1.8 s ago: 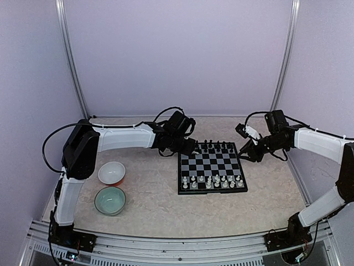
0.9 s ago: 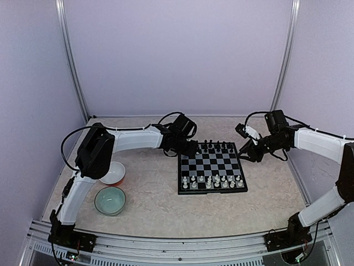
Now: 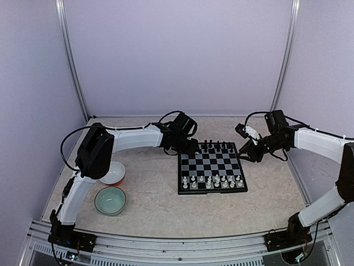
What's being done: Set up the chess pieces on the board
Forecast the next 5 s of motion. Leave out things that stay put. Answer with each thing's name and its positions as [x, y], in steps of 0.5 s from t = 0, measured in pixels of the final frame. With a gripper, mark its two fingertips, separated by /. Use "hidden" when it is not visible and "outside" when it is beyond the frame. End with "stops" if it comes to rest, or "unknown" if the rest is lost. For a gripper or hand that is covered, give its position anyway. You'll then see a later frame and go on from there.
white chess bishop: [196, 153] [196, 153] [196, 153] [198, 154] [199, 160] [203, 162] [208, 153] [209, 153] [212, 168] [213, 171] [213, 171]
robot's left gripper: [189, 149]/[196, 150] [191, 149]/[197, 150] [191, 151]/[196, 152] [193, 152]/[196, 153] [193, 161]/[196, 161] [198, 160]/[200, 160] [203, 152]/[206, 152] [207, 149]/[209, 148] [207, 149]/[209, 148] [192, 154]/[199, 154] [177, 150]/[185, 150]
robot's right gripper: [238, 156]/[240, 152] [238, 157]/[240, 152] [238, 157]/[240, 152] [237, 157]/[240, 153] [237, 159]/[239, 155] [230, 153]/[233, 149] [212, 151]/[215, 146] [211, 150]/[213, 147] [212, 149]/[212, 148] [216, 161]/[218, 158] [215, 176]/[216, 172]

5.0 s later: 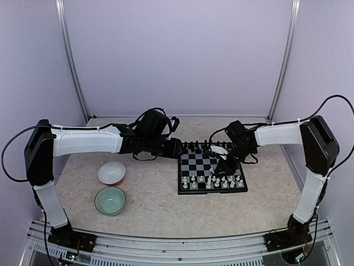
white chess bishop: [213, 171] [213, 170] [212, 168] [208, 168] [204, 170] [201, 173] [200, 175] [198, 175] [197, 174] [197, 172] [198, 163]
robot's left gripper: [177, 151]/[185, 151] [178, 151]/[186, 152] [181, 153]/[189, 154] [180, 158]/[188, 159] [179, 163]/[186, 163] [178, 163]/[186, 163] [177, 164]/[185, 165] [176, 164]/[184, 164] [177, 163]/[184, 164] [177, 162]/[184, 162] [180, 160]/[188, 160]
robot's right gripper: [215, 176]/[216, 172] [214, 175]/[216, 172] [215, 172]/[216, 170] [216, 169]/[217, 165] [208, 162]/[210, 157] [205, 174]/[206, 170] [204, 176]/[205, 172] [201, 176]/[202, 173] [199, 177]/[199, 175] [199, 173]/[199, 172] [201, 163]/[201, 161]

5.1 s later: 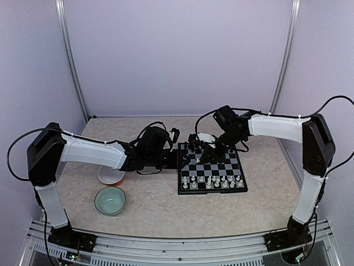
white chess bishop: [199, 161] [199, 162] [199, 163] [199, 163] [203, 159] [203, 153] [203, 152] [204, 155] [202, 175] [201, 183] [201, 184]
robot's left gripper: [182, 161]/[190, 160] [191, 164]/[198, 164] [196, 165]/[200, 164] [197, 166]/[199, 166] [198, 161]/[200, 160] [199, 154]/[199, 154] [201, 152]/[201, 151] [196, 155]/[200, 152] [171, 122]/[178, 121] [158, 130]/[165, 129] [159, 127]/[166, 127]
robot's right gripper: [201, 163]/[201, 161] [201, 165]/[201, 164] [202, 165]/[202, 164] [202, 165]/[202, 164] [203, 158]/[203, 154] [205, 152]/[206, 145] [204, 152]/[204, 147] [205, 151]/[205, 150] [200, 177]/[200, 176] [200, 185]/[200, 184] [200, 184]/[200, 183]

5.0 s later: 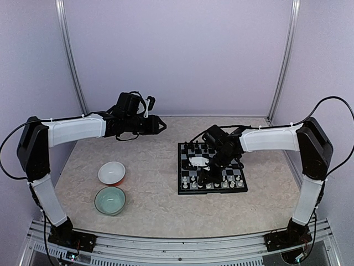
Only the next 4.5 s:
robot's left gripper: [159, 127]/[166, 127] [159, 128]/[166, 127] [159, 128]/[166, 127] [159, 128]/[166, 127] [159, 129]/[166, 128] [160, 129]/[167, 128] [160, 129]/[167, 128] [160, 129]/[167, 128] [160, 130]/[167, 129] [150, 121]/[159, 122]
robot's right gripper: [200, 184]/[200, 183] [200, 185]/[200, 182] [199, 183]/[199, 179] [208, 166]/[209, 162] [212, 174]/[213, 170] [214, 176]/[214, 173] [214, 175]/[214, 174] [215, 175]/[216, 174] [217, 176]/[218, 172] [253, 135]/[265, 125]

